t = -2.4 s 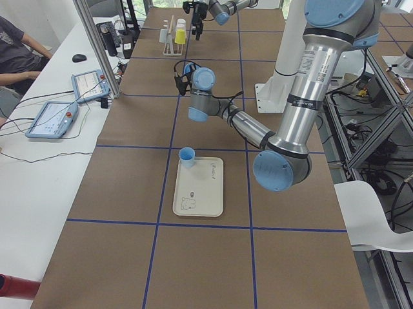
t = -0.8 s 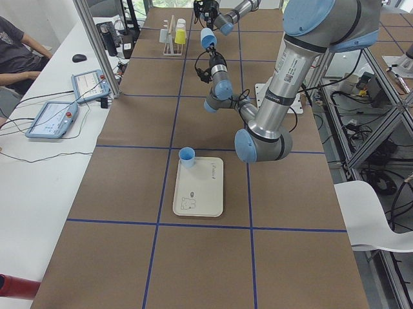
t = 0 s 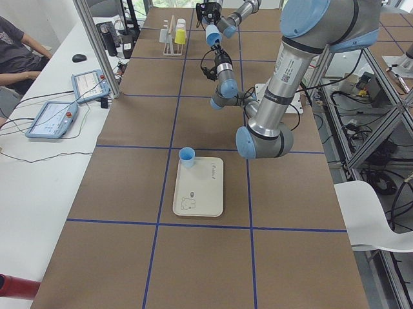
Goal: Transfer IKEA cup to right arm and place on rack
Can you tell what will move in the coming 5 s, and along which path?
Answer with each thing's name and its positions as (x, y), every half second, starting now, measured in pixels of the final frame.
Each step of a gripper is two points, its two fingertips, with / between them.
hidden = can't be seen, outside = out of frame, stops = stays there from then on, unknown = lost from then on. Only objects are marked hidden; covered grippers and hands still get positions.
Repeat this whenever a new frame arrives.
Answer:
light blue cup: (213, 35) (214, 34) (209, 34) (203, 34) (194, 33) (178, 29) (170, 24) (166, 20) (163, 16) stops
robot's left gripper: (217, 41)/(217, 40) (218, 40)/(218, 39) (218, 40)/(216, 37) (213, 51)/(204, 42) (192, 73)/(184, 59) (172, 98)/(167, 81) (160, 123)/(159, 105) (157, 134)/(158, 117) (169, 155)/(170, 139) stops
robot's right gripper: (209, 23)/(211, 37) (210, 24)/(212, 39) (211, 27)/(212, 38) (208, 26)/(209, 37) (192, 29)/(192, 37) (176, 28)/(176, 31) (168, 22)/(168, 21) (165, 18)/(166, 15) (162, 16)/(162, 12) (160, 16)/(160, 12) (160, 19)/(161, 15)

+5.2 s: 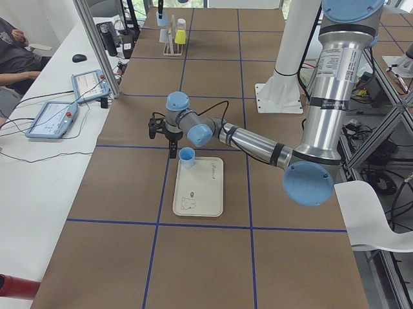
light blue cup: (162, 19) (164, 22) (165, 26) (166, 29) stops
light blue cup: (187, 157) (187, 157) (187, 157) (187, 157) (188, 157) (189, 158) (193, 146) (189, 124) (191, 102) (194, 80) (197, 59)
robot's left gripper: (172, 157)/(172, 141) (172, 158)/(172, 142) (177, 165)/(177, 149) (184, 169)/(183, 154) (189, 169)/(188, 156) (190, 163)/(190, 162) (194, 152)/(194, 151) (189, 126)/(189, 126) (190, 96)/(190, 95) (193, 74)/(193, 74) (199, 65)/(199, 64)
robot's right gripper: (161, 20)/(161, 16) (163, 21)/(163, 17) (163, 22)/(164, 17) (162, 22)/(163, 17) (161, 22)/(162, 17) (162, 23)/(162, 17) (160, 21)/(161, 16) (165, 21)/(167, 17) (174, 28)/(177, 26) (189, 37)/(193, 37) (191, 33)/(194, 40)

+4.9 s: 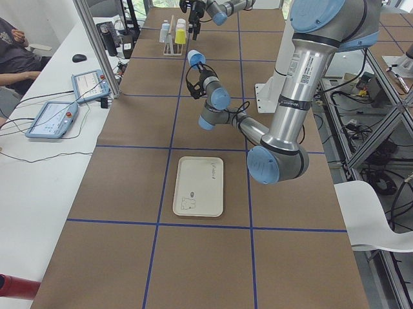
light blue cup: (196, 60) (199, 52) (203, 45) (206, 40) (210, 39) (214, 39) (214, 39) (215, 38) (215, 38) (208, 34) (193, 28)
robot's left gripper: (199, 65)/(199, 65) (201, 59)/(201, 59) (206, 50)/(206, 49) (210, 45)/(210, 45) (216, 45)/(216, 45) (218, 44)/(217, 43) (218, 44)/(218, 44) (219, 44)/(218, 44) (221, 50)/(213, 42) (217, 62)/(208, 51) (204, 73)/(197, 60)
robot's right gripper: (190, 34)/(194, 40) (194, 27)/(198, 37) (202, 27)/(205, 40) (207, 27)/(210, 42) (208, 27)/(211, 42) (209, 28)/(212, 42) (211, 29)/(213, 43) (210, 31)/(212, 42) (211, 31)/(213, 42) (209, 27)/(211, 38) (192, 23)/(193, 33)

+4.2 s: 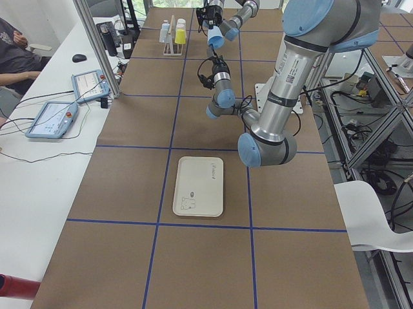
light blue cup: (216, 37) (201, 31) (186, 25) (173, 20) (166, 15) (160, 11) (161, 11) (163, 12) (163, 13) stops
robot's left gripper: (220, 55)/(211, 45) (211, 66)/(203, 55) (196, 81)/(191, 67) (174, 103)/(172, 86) (154, 131)/(156, 113) (138, 149)/(143, 133) (140, 152)/(145, 137) (147, 155)/(152, 140) stops
robot's right gripper: (211, 30)/(213, 41) (203, 25)/(204, 35) (184, 22)/(185, 30) (171, 13)/(172, 19) (162, 9)/(164, 11) (159, 8)/(160, 7) (159, 8)/(159, 4) (163, 11)/(162, 8) (161, 13)/(161, 10) stops

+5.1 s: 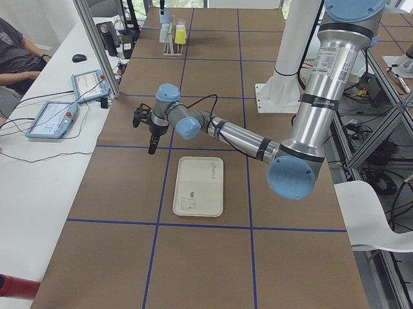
light blue cup: (165, 17) (165, 18) (165, 22) stops
robot's left gripper: (151, 153)/(154, 138) (151, 153)/(154, 138) (151, 153)/(155, 138) (153, 153)/(157, 138) (151, 159)/(158, 144) (154, 190)/(161, 171) (158, 207)/(162, 186) (161, 207)/(164, 186) (166, 207)/(170, 185) (169, 210)/(172, 188) (178, 218)/(180, 196)
robot's right gripper: (163, 15)/(163, 12) (164, 17)/(164, 14) (164, 18)/(164, 14) (163, 17)/(163, 12) (171, 13)/(171, 8) (184, 11)/(185, 6) (190, 10)/(192, 5) (193, 10)/(195, 5) (194, 11)/(196, 5) (195, 11)/(195, 6) (201, 13)/(202, 8)

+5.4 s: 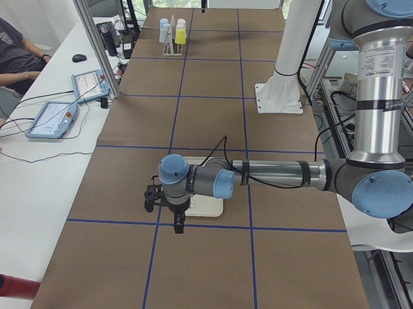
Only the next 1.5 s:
robot's left gripper: (181, 228)/(182, 206) (176, 216)/(179, 193) (176, 214)/(178, 192) (173, 211)/(176, 189)

